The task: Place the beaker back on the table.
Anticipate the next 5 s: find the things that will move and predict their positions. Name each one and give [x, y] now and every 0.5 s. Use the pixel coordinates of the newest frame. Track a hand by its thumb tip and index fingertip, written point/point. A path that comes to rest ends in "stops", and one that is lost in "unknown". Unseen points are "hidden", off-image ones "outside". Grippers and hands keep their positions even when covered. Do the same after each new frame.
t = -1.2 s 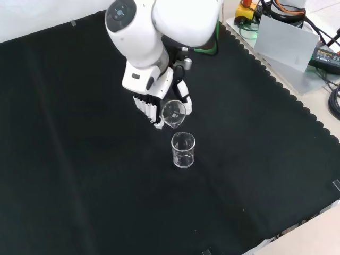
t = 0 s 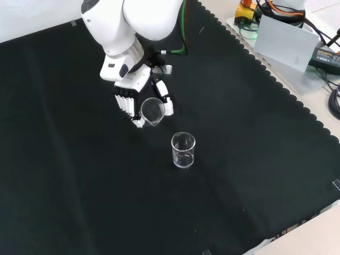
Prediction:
clear glass beaker: [153, 112] [150, 116] [147, 121] [147, 125] [148, 127] [148, 128] [148, 128] [148, 129] [147, 129] stops
white five-fingered robot hand: [168, 114]/[142, 126] [166, 118]/[139, 130] [163, 122]/[137, 133] [163, 127]/[138, 137] [164, 129]/[138, 139] [164, 129]/[138, 139] [164, 130]/[137, 139] [164, 130]/[137, 138] [164, 123]/[135, 130] [164, 116]/[134, 121] [164, 108]/[132, 113]

